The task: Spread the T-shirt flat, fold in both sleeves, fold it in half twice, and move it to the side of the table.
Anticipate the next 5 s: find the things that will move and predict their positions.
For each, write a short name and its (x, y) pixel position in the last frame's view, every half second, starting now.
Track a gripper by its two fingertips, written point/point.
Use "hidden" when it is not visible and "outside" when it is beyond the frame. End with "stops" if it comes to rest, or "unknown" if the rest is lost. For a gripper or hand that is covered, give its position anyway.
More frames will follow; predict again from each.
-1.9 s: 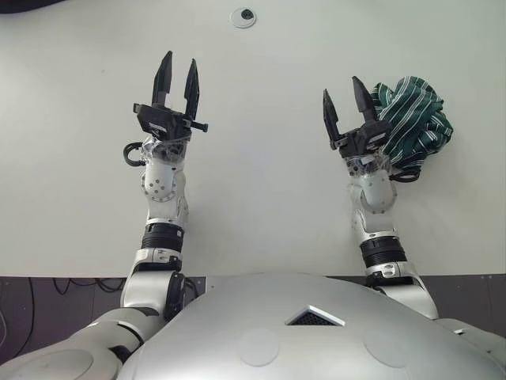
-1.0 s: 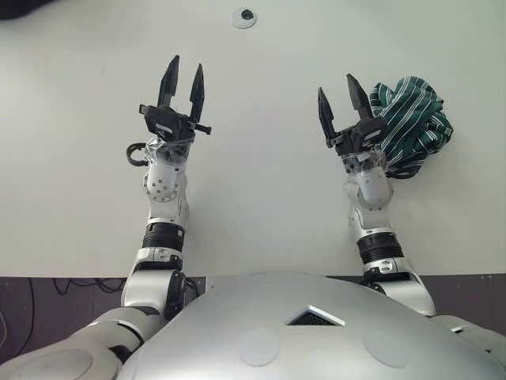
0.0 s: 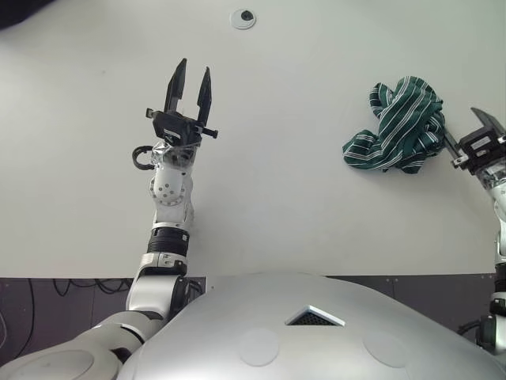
green striped T-shirt: (403, 128) (346, 148) (340, 151) (336, 150) (334, 149) (314, 146) (301, 145) (300, 144) (299, 144) (299, 62) (290, 11)
left gripper: (186, 58)/(208, 66) (235, 90)/(252, 103) (273, 156)/(279, 172) (282, 149)/(286, 157) (288, 146)/(290, 149) (259, 114)/(262, 119) (242, 93)/(245, 100) (244, 90)/(247, 98) (244, 89)/(247, 97) outside outside
right gripper: (440, 127)/(471, 108) (355, 181)/(370, 156) (350, 184)/(363, 158) (346, 182)/(358, 157) (343, 180)/(356, 156) (358, 160)/(377, 134) (359, 144)/(378, 119) (340, 136)/(354, 115) (343, 128)/(347, 120) outside outside

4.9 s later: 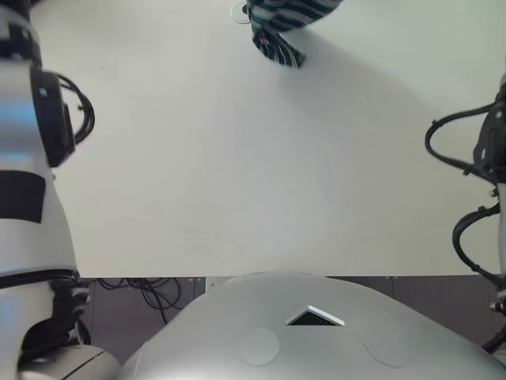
green striped T-shirt: (286, 9) (300, 16) (285, 140) (278, 190) (278, 191) (281, 178) (287, 156) (290, 140) (286, 141) stops
left gripper: outside outside (217, 279)/(217, 283) (220, 276)/(218, 283) (223, 221)/(219, 239) (208, 152)/(208, 173) (182, 96)/(188, 113) (160, 59)/(172, 72) (159, 96)/(168, 106) (158, 134)/(164, 140) (195, 153)/(199, 158)
right gripper: outside outside (340, 279)/(340, 275) (339, 277)/(340, 271) (358, 237)/(362, 219) (362, 177)/(370, 153) (348, 119)/(359, 99) (339, 74)/(354, 56) (353, 78)/(370, 62) (368, 83)/(386, 67) (385, 105)/(404, 91)

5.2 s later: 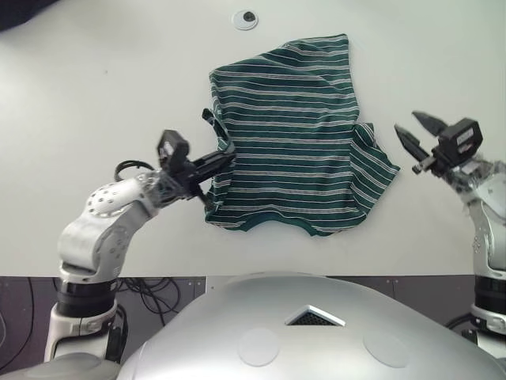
green striped T-shirt: (293, 142) (293, 142) (293, 142) (293, 142) (290, 140) (288, 138) (285, 137) (285, 137) (284, 142) (275, 166) (271, 173)
left gripper: (232, 150)/(236, 156) (244, 158)/(254, 165) (239, 127)/(252, 139) (239, 121)/(254, 133) (226, 117)/(241, 131) (209, 114)/(224, 129) (197, 129)/(209, 145) (206, 197)/(205, 216) (230, 208)/(225, 224) (219, 248)/(218, 257) (196, 218)/(196, 226)
right gripper: (395, 125)/(412, 112) (382, 177)/(393, 170) (390, 173)/(401, 168) (383, 177)/(393, 172) (365, 173)/(375, 167) (346, 167)/(354, 159) (338, 172)/(346, 161) (362, 213)/(370, 194) (340, 228)/(341, 210) (348, 248)/(349, 237) (358, 220)/(360, 212)

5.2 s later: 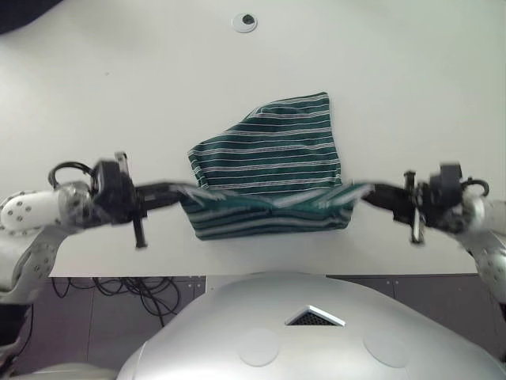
green striped T-shirt: (270, 172) (268, 152) (263, 144) (264, 151) (268, 156) (274, 160) (276, 162) (276, 164) (280, 179) (280, 205) (275, 191)
left gripper: (183, 188)/(183, 196) (190, 132)/(191, 138) (182, 81)/(196, 95) (220, 149)/(219, 173) (237, 181)/(233, 207) (245, 197)/(244, 222) (256, 211)/(255, 233) (265, 225)/(262, 237) (251, 241)/(251, 247) (219, 231)/(219, 238) (198, 170)/(205, 178)
right gripper: (362, 196)/(365, 188) (338, 124)/(343, 116) (319, 108)/(333, 86) (305, 160)/(309, 133) (319, 184)/(321, 157) (340, 198)/(344, 172) (347, 203)/(349, 180) (337, 201)/(333, 185) (341, 219)/(341, 212) (343, 230)/(344, 221) (311, 203)/(315, 185)

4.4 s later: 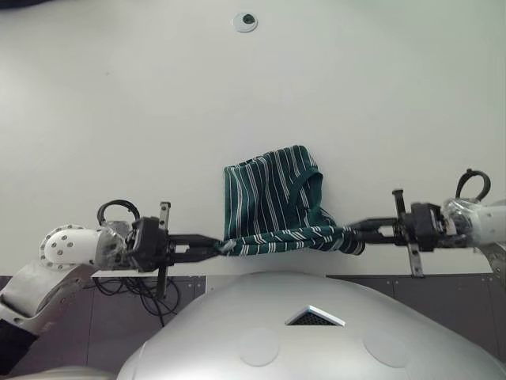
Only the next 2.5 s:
green striped T-shirt: (281, 207) (276, 194) (271, 180) (308, 142) (387, 82) (387, 82)
left gripper: (223, 243)/(222, 250) (202, 182)/(208, 190) (182, 121)/(194, 130) (162, 68)/(179, 74) (144, 35)/(165, 37) (131, 36)/(155, 38)
right gripper: (349, 235)/(349, 228) (318, 208)/(321, 192) (286, 182)/(292, 157) (302, 135)/(315, 111) (372, 68)/(399, 57) (372, 45)/(409, 35)

